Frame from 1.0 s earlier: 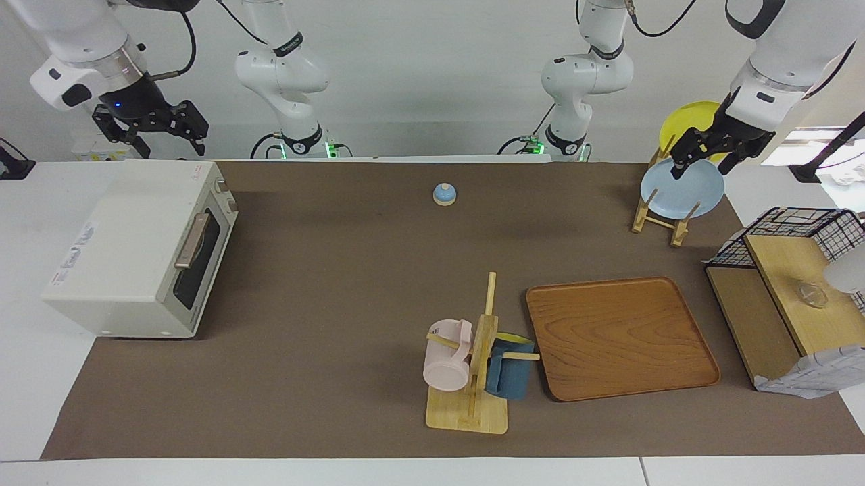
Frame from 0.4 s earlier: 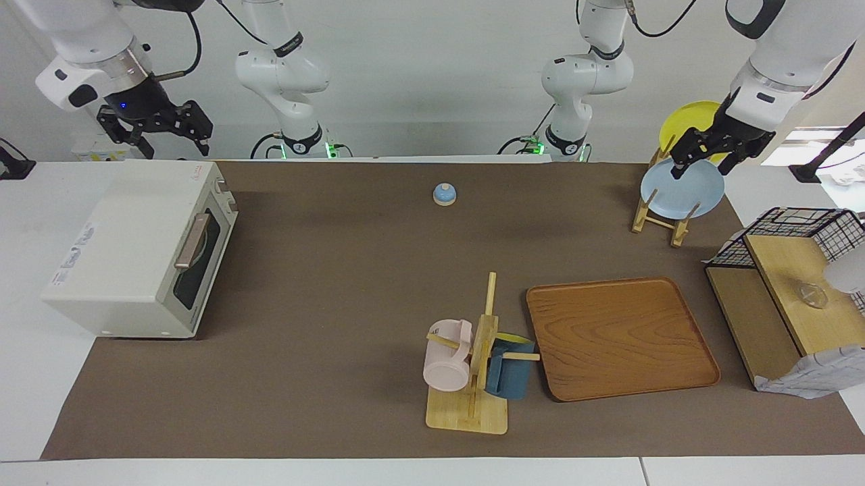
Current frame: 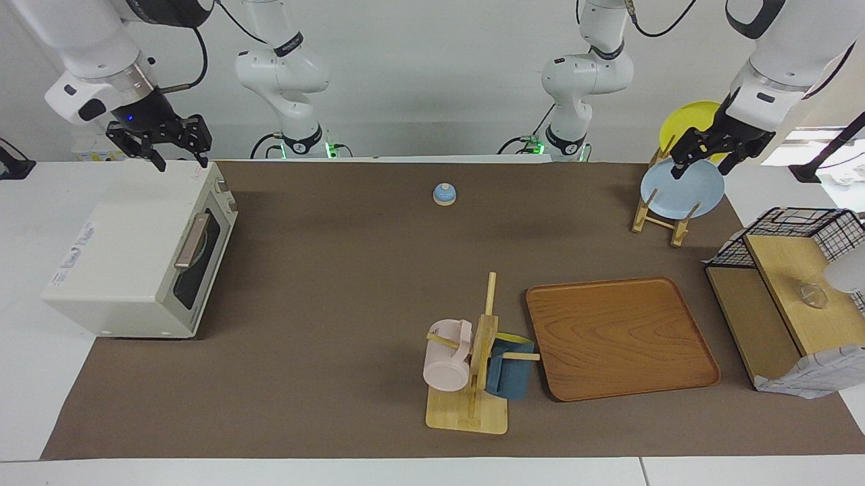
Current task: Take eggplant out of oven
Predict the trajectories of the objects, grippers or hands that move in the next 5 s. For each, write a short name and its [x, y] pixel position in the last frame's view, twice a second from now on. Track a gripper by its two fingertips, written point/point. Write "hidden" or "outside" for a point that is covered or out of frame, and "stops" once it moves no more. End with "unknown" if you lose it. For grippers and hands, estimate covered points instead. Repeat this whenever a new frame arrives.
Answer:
toaster oven door: [201, 257] [201, 257] [201, 257] [224, 268] [245, 279] stops
pale green plate: hidden hidden hidden [193, 251] [200, 251] [200, 251] [205, 252] [204, 252] [224, 252] [288, 252] [366, 252]
dark eggplant: hidden hidden hidden hidden [205, 251] [205, 251] [200, 255] [199, 255] [215, 253] [276, 251] [351, 250]
left gripper: [162, 170]/[205, 166] [180, 221]/[194, 212] [194, 239]/[201, 230] [250, 258]/[255, 248] [281, 286]/[285, 275] [275, 276]/[307, 275] [235, 260]/[271, 260] [227, 258]/[258, 259] [255, 258]/[266, 258] [322, 252]/[329, 250] [401, 251]/[405, 245]

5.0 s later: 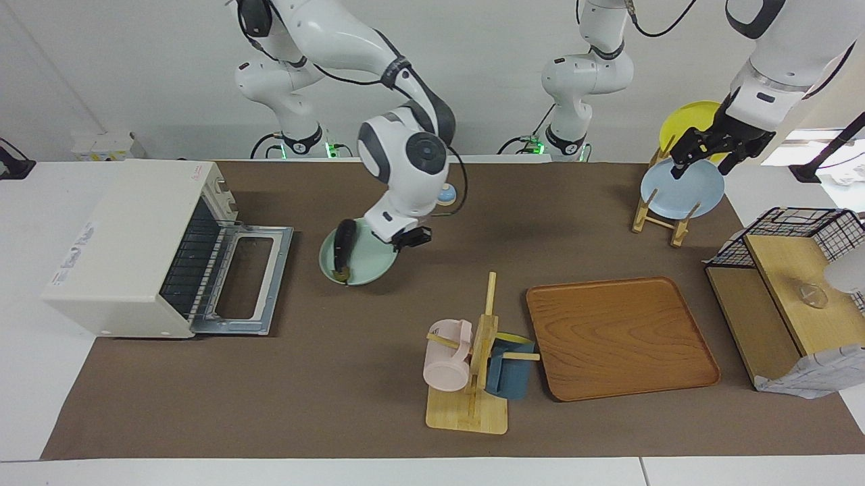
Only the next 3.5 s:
toaster oven door: [245, 279] [245, 279] [245, 279] [245, 279] [245, 279] [245, 279] [241, 276] [217, 263]
pale green plate: [358, 251] [459, 260] [472, 261] stops
dark eggplant: [343, 250] [449, 258] [462, 258] [465, 255] [465, 255] [465, 255] [481, 263] [571, 295]
left gripper: [393, 250]/[397, 244] [492, 264]/[495, 257] [466, 275]/[504, 275] [371, 274]/[382, 274] [314, 280]/[321, 279] [288, 283]/[294, 281] [281, 280]/[288, 277] [240, 258]/[247, 252]
right gripper: [674, 175]/[723, 173] [667, 170]/[714, 168] [642, 148]/[690, 146] [497, 216]/[537, 214] [461, 244]/[497, 243] [455, 254]/[476, 252] [473, 260]/[486, 258] [561, 289]/[573, 286]

